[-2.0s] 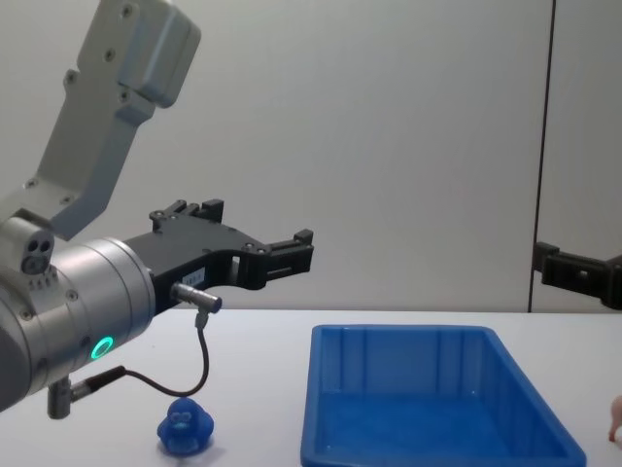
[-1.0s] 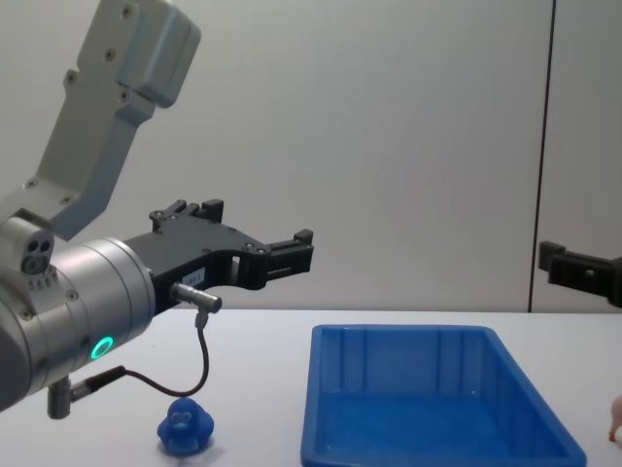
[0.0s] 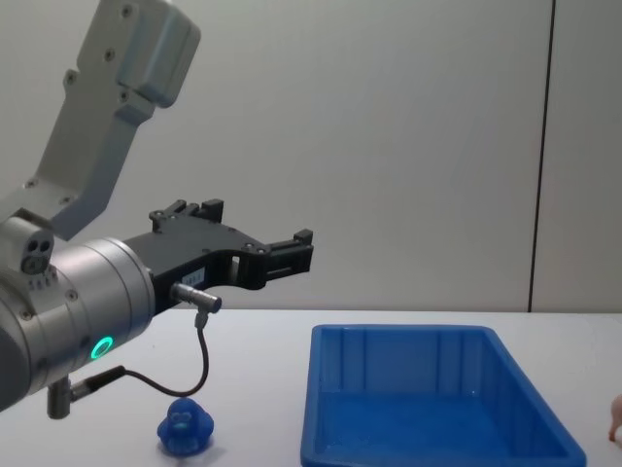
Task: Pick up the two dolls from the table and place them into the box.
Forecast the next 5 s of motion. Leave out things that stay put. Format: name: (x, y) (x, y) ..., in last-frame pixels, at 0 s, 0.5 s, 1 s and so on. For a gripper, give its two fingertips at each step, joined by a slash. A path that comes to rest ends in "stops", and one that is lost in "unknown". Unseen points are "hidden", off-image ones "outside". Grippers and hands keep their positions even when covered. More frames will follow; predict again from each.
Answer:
brown toy lion: hidden hidden hidden hidden hidden hidden (584, 246) (488, 355) (380, 442) (362, 453) (363, 453)
robot's right gripper: outside outside outside outside outside outside (604, 254)/outside (477, 259)/(503, 246) (412, 307)/(461, 276) (447, 296)/(508, 266) (541, 332)/(607, 305)

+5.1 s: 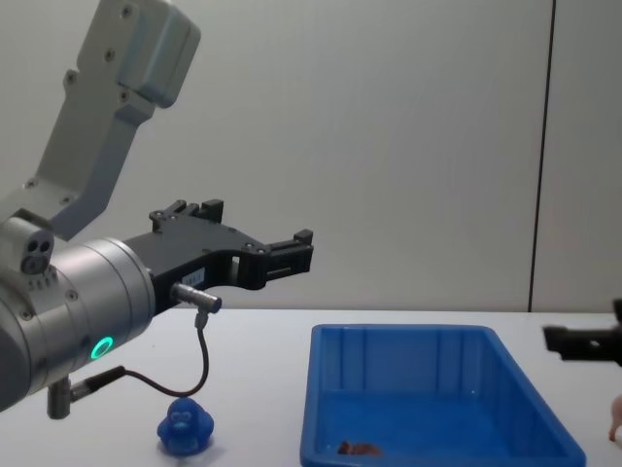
pink toy pig: (618, 415) (618, 415) (618, 415) (618, 415) (612, 378) (604, 332) (529, 269) (444, 404) (441, 408) stops
robot's left gripper: (211, 214)/(293, 244) (211, 214)/(293, 244) (211, 215)/(293, 244) (211, 215)/(293, 244) (211, 215)/(293, 244) (211, 215)/(293, 244) (211, 215)/(293, 244) (211, 215)/(293, 244) (211, 215)/(293, 244) (211, 214)/(293, 244) (195, 223)/(277, 252)
robot's right gripper: (558, 346)/outside (605, 405)/outside outside outside outside (609, 368)/outside (527, 304)/(551, 291) (436, 309)/(473, 286) (431, 288)/(488, 258) (513, 287)/(569, 261) (554, 294)/(609, 268)

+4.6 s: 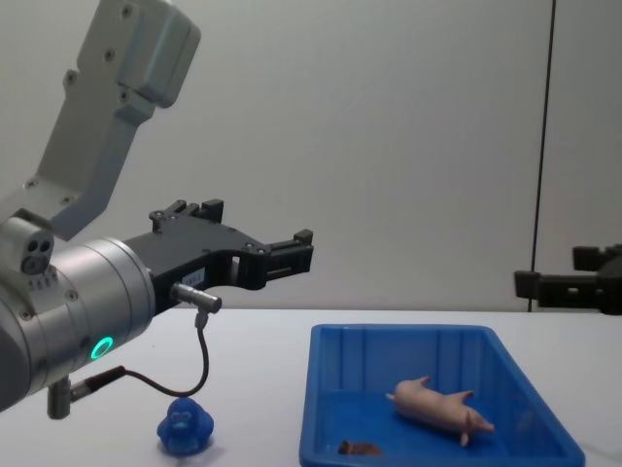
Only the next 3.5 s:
blue rubber toy: (185, 427) (185, 427) (185, 427) (185, 427) (185, 427) (190, 410) (198, 382) (266, 273)
robot's left gripper: (211, 214)/(293, 243) (186, 229)/(268, 259) (151, 291)/(228, 320) (158, 356)/(227, 383) (165, 396)/(229, 423) (175, 412)/(214, 430) (192, 373)/(222, 386) (262, 265)/(286, 275)
robot's right gripper: (525, 289)/(581, 264) (558, 294)/(613, 269) (568, 296)/outside stops

